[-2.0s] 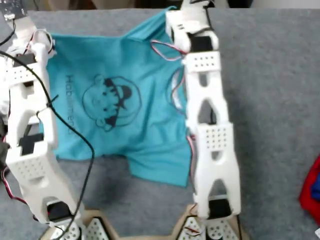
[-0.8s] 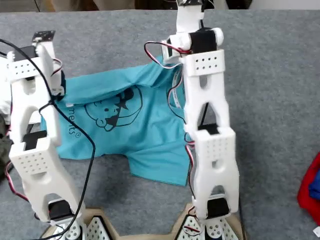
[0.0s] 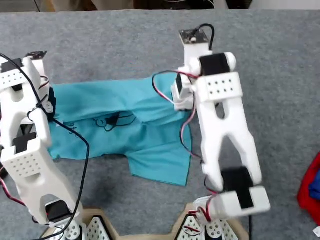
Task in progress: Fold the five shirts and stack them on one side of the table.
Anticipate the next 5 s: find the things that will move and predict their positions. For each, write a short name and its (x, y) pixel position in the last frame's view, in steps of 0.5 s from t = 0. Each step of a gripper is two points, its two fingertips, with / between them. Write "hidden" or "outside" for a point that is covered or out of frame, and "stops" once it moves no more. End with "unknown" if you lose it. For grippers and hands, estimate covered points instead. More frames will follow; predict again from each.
teal T-shirt: (122, 124) (122, 128) (121, 130) (121, 131) (121, 132) (122, 133) (124, 130) (128, 127) (132, 123) stops
left gripper: (48, 119)/(51, 119) (50, 131)/(53, 131) (38, 136)/(42, 136) (38, 137)/(47, 136) (38, 138)/(52, 137) (48, 123)/(66, 123) (54, 114)/(71, 114) (56, 112)/(68, 112) (58, 109)/(67, 109) (65, 105)/(75, 104) (64, 112)/(76, 110)
right gripper: (185, 109)/(189, 107) (191, 142)/(195, 141) (193, 160)/(196, 158) (192, 160)/(201, 156) (192, 160)/(205, 154) (181, 122)/(196, 118) (179, 100)/(192, 97) (184, 95)/(194, 94) (190, 89)/(197, 88) (198, 78)/(207, 77) (200, 87)/(209, 80)

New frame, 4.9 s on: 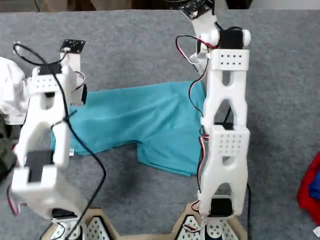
left gripper: (71, 107)/(83, 106) (36, 131)/(48, 126) (13, 157)/(23, 153) (14, 157)/(24, 151) stops
right gripper: (204, 77)/(214, 71) (185, 124)/(192, 114) (173, 162)/(176, 151) (173, 174)/(173, 161) (171, 176)/(171, 165) (172, 176)/(172, 168) (172, 176)/(172, 172) (169, 165)/(169, 162) (166, 137)/(167, 134) (165, 112)/(167, 109) (166, 109)/(169, 103)

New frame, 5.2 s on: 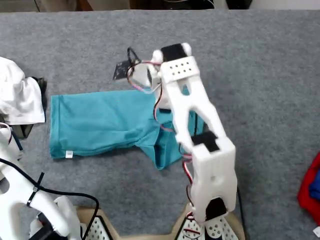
right gripper: (166, 112)/(170, 104) (169, 126)/(172, 117) (171, 141)/(175, 131) (173, 153)/(177, 143) (172, 155)/(175, 147) (170, 156)/(173, 151) (174, 146)/(177, 142) (178, 133)/(181, 129) (183, 120)/(186, 117) (183, 118)/(189, 112) (180, 119)/(188, 112)

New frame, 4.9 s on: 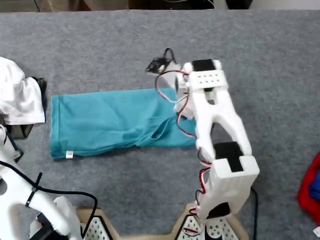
left gripper: (16, 160)/(23, 154) (16, 160)/(23, 154) (16, 160)/(23, 154) (17, 151)/(24, 146) (18, 143)/(25, 139) (24, 137)/(33, 132) (37, 138)/(49, 130) (48, 140)/(63, 137) (55, 139)/(67, 140) (56, 139)/(64, 140) (50, 135)/(59, 134)
right gripper: (182, 118)/(191, 111) (170, 125)/(177, 118) (158, 133)/(162, 125) (162, 117)/(166, 111) (166, 101)/(170, 97) (171, 94)/(175, 91) stops

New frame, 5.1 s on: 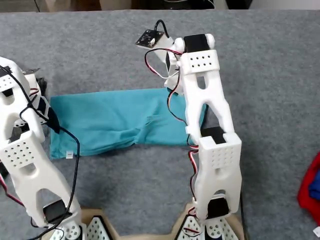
teal T-shirt: (127, 121) (127, 121) (127, 121) (127, 120) (134, 118) (145, 118) (152, 118) (158, 117) (164, 116) stops
left gripper: (49, 134)/(58, 133) (51, 134)/(58, 134) (53, 134)/(58, 134) (58, 130)/(61, 130) (77, 111)/(81, 111) (108, 111)/(111, 111) (133, 111)/(136, 112) (158, 111)/(161, 113) (180, 112)/(183, 114) (190, 116)/(198, 120) (180, 114)/(195, 119)
right gripper: (173, 94)/(177, 91) (174, 94)/(178, 90) (175, 94)/(179, 90) (185, 90)/(189, 87) (233, 77)/(238, 74) (267, 76)/(273, 76) (270, 77)/(276, 78) (272, 79)/(278, 80) (273, 79)/(279, 81) (273, 79)/(279, 81) (262, 80)/(268, 80)

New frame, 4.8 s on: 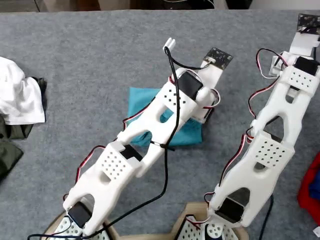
left gripper: (188, 116)/(205, 122) (167, 110)/(180, 115) (147, 104)/(155, 107) (130, 100)/(135, 101) (128, 100)/(132, 101) (126, 100)/(130, 101) (124, 100)/(129, 101) (124, 100)/(129, 101) (110, 74)/(126, 74) (63, 68)/(82, 64) (59, 73)/(78, 69)
right gripper: (273, 79)/(279, 81) (244, 81)/(251, 80) (216, 82)/(224, 78) (191, 86)/(200, 80) (183, 98)/(191, 94) (180, 115)/(187, 111) (186, 137)/(190, 135) (199, 140)/(207, 135) (185, 131)/(194, 125) (181, 136)/(188, 130) (187, 139)/(192, 135)

